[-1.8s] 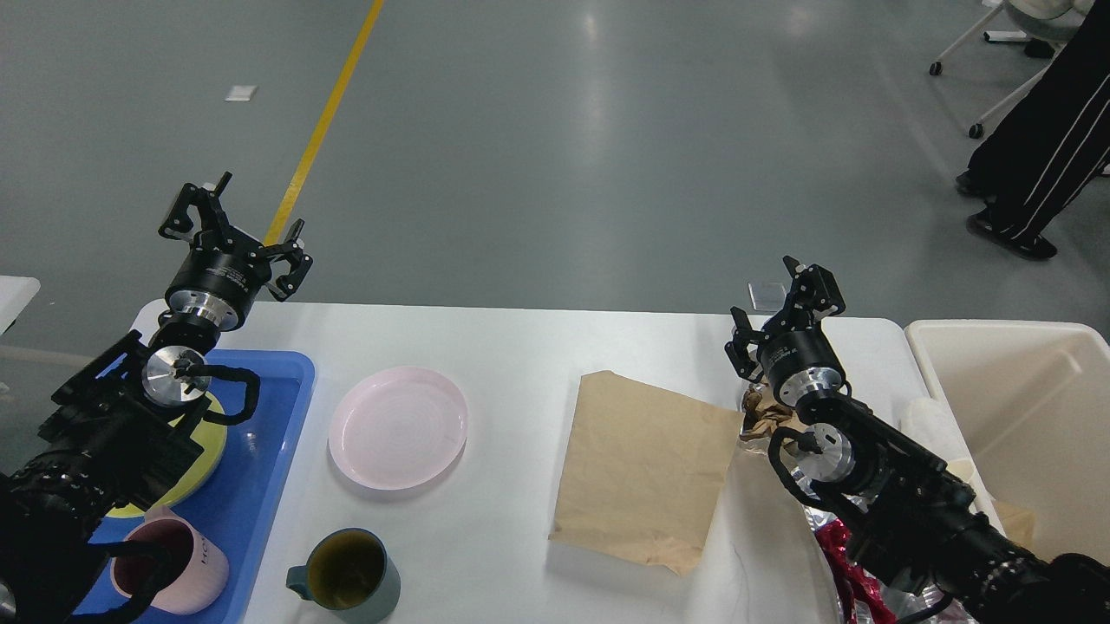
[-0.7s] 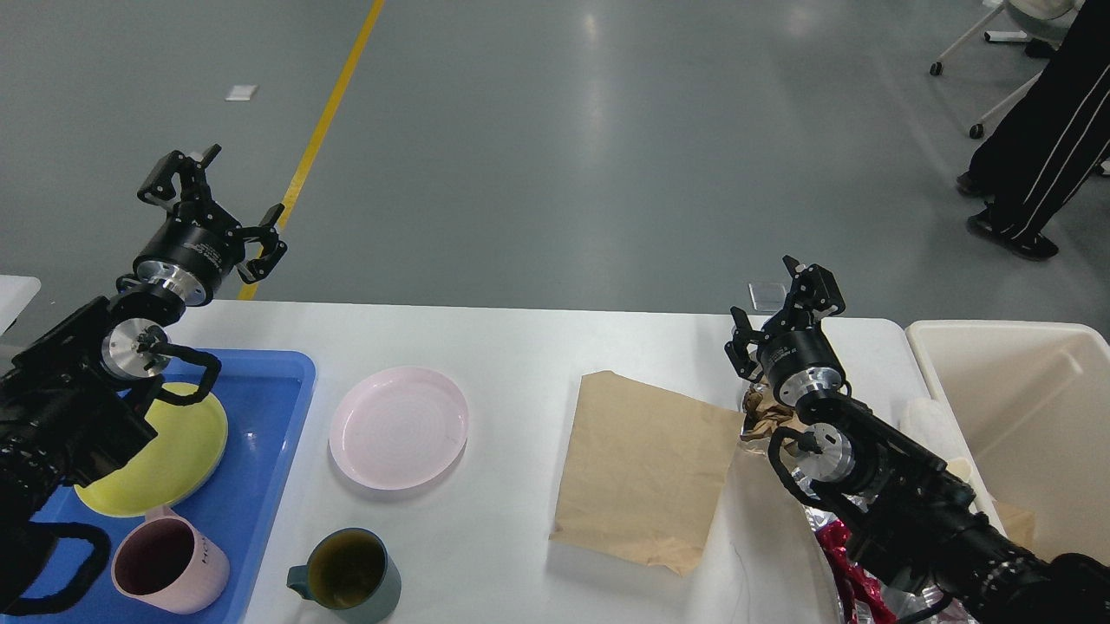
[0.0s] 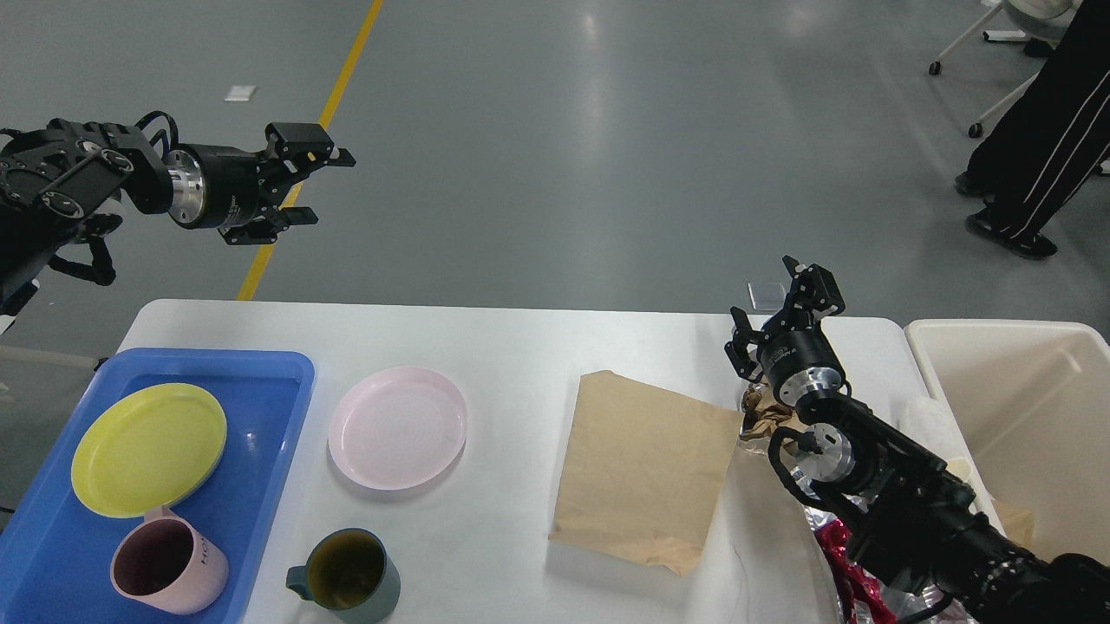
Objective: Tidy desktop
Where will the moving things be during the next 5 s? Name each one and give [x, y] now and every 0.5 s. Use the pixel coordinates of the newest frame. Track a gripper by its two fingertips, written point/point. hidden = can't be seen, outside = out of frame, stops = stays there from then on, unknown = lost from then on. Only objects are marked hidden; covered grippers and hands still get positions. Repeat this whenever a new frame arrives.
dark teal mug: [347, 575] [347, 575] [347, 575] [347, 575] [347, 575] [347, 575] [347, 575] [347, 575] [347, 575] [350, 570] [358, 476]
robot's left gripper: [351, 177]/[304, 220] [367, 321]/[295, 329] [354, 387]/[273, 380] [356, 499]/[276, 487] [336, 554]/[261, 541] [344, 565]/[275, 553] [339, 561]/[273, 550] [348, 552]/[287, 539] [346, 557]/[311, 552] [313, 563]/[313, 563] [318, 473]/[318, 473]

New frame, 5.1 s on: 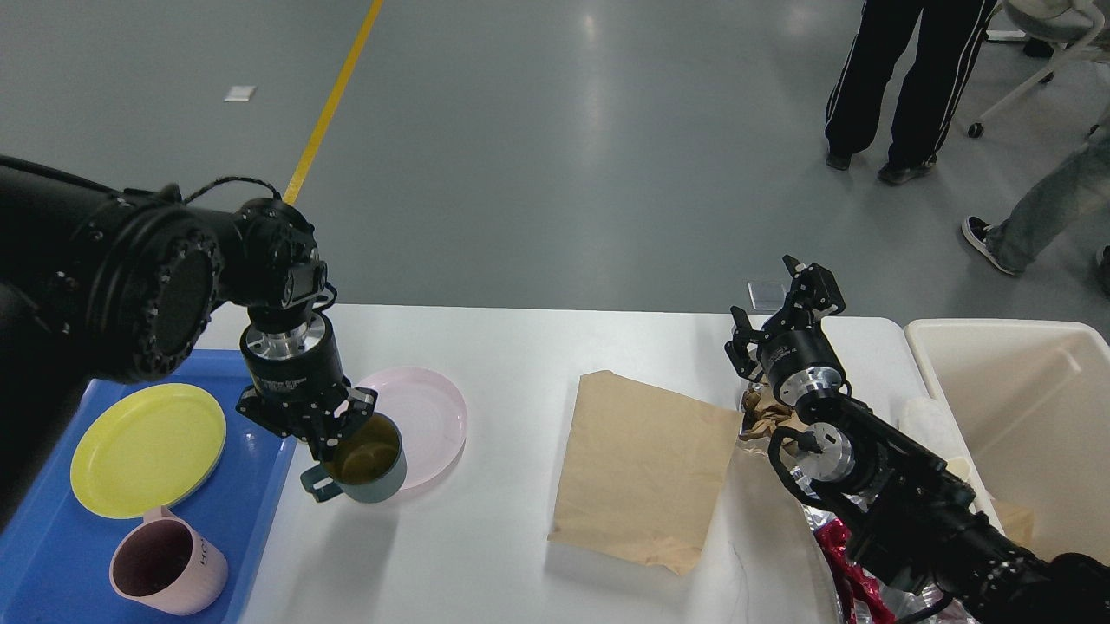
dark teal mug: [359, 459] [208, 409] [80, 441] [39, 515] [57, 556] [52, 566] stops
robot's left gripper: [321, 448]/[321, 448] [198, 373]/[198, 373] outside outside [12, 569]/outside [42, 545]/outside [47, 397]/outside [201, 229]/[109, 233] [228, 232]/[139, 237] [243, 239]/[157, 245] [261, 250]/[179, 254]

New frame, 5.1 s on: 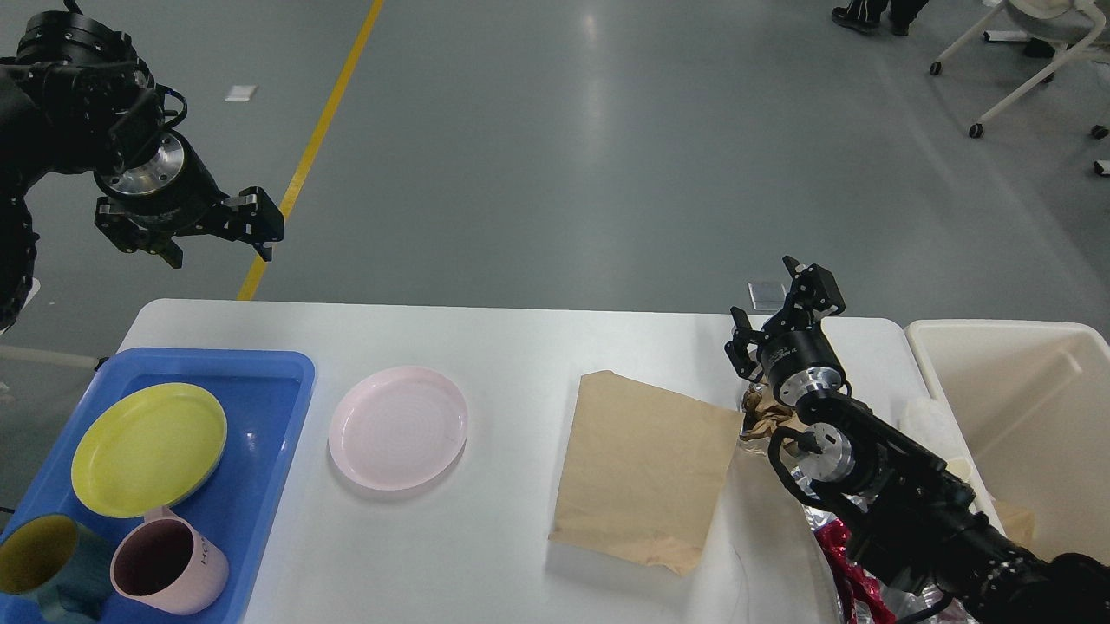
pink plate: [399, 428] [399, 428] [399, 428] [399, 428] [399, 428] [399, 428] [399, 428] [403, 461] [364, 429] [288, 332] [195, 262]
robot's left gripper: [261, 248]/[179, 252] [282, 383]/[207, 395] [325, 410]/[256, 428] [337, 421]/[272, 442] [348, 430]/[284, 453] [360, 438]/[304, 462] [342, 466]/[327, 473] [334, 488]/[334, 488] [291, 473]/[291, 473] [231, 317]/[231, 317] [98, 298]/[98, 298]

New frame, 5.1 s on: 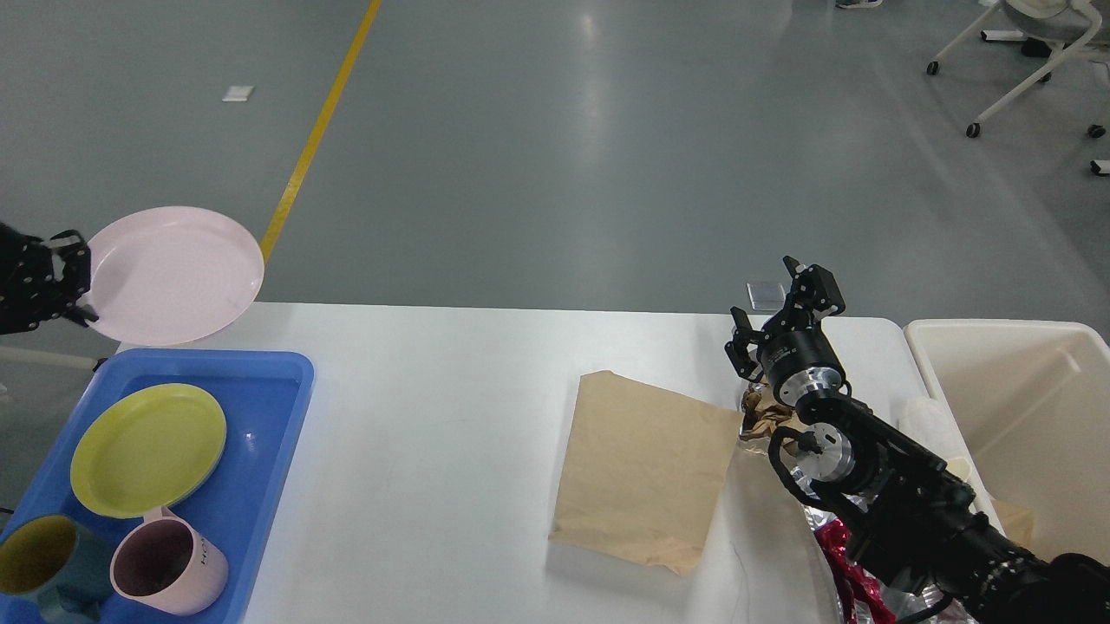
pink plate: [172, 276] [89, 418] [129, 426] [131, 434] [133, 442] [147, 449] stops
robot's left gripper: [79, 319]/[79, 319] outside [44, 466]/[44, 466] [48, 463]/[37, 471] [67, 419]/outside [55, 394]/outside [149, 305]/[158, 371] [147, 253]/[203, 303] [59, 218]/[142, 247] [92, 178]/[173, 213] [160, 213]/[234, 244]

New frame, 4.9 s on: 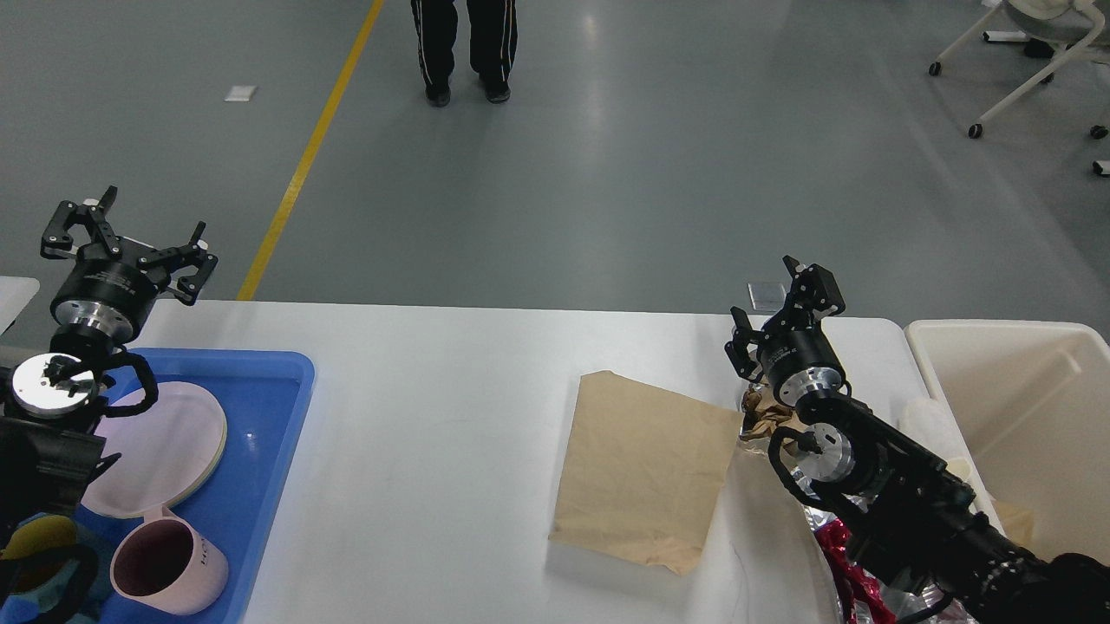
robot's left gripper: [139, 202]/[215, 234] [190, 258]/[259, 288] [185, 273]/[256, 302] [158, 278]/[236, 298] stops
robot's right gripper: [784, 251]/[736, 297] [784, 251]/[736, 298] [784, 251]/[736, 297] [784, 251]/[736, 297] [784, 251]/[736, 298] [784, 251]/[737, 297] [826, 224]/[776, 272] [865, 264]/[803, 298] [858, 226]/[793, 262] [901, 137]/[834, 184] [694, 188]/[727, 229]

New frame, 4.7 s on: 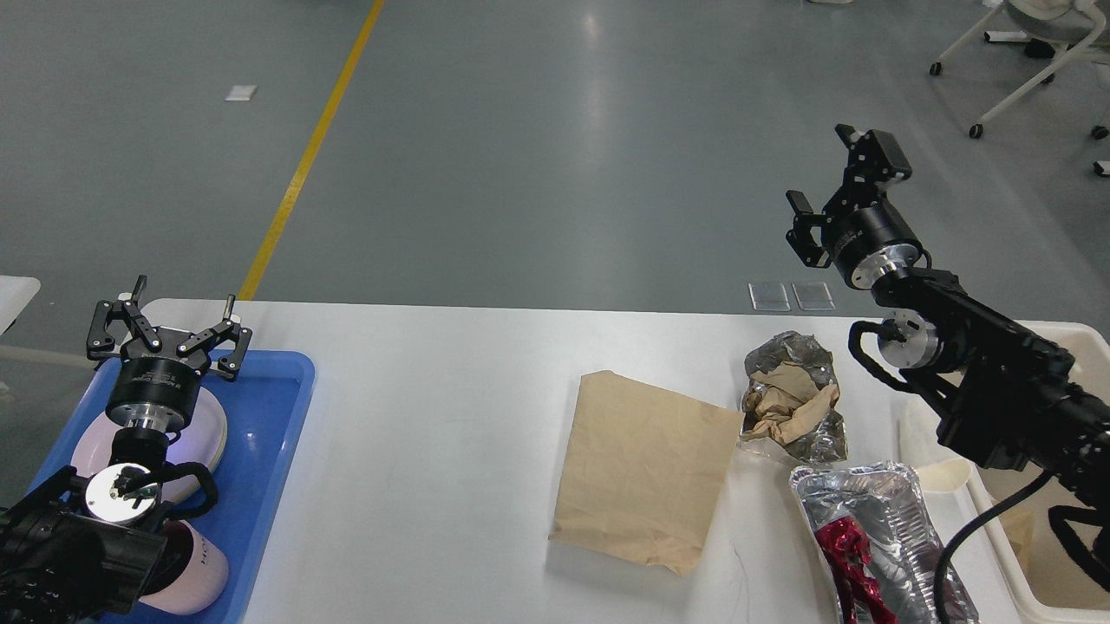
flat brown paper bag: [643, 471] [643, 471] [643, 471] [643, 471] [643, 471] [642, 471] [620, 467] [628, 404] [701, 249] [918, 230] [1076, 432]
robot's right gripper: [807, 122]/[774, 185] [672, 253]/[725, 272] [715, 334]/[781, 351] [662, 271]/[739, 279] [666, 434]/[738, 442] [650, 476]/[710, 493] [659, 493]/[659, 493] [655, 389]/[655, 389] [715, 204]/[715, 204] [1018, 241]/[1018, 241] outside

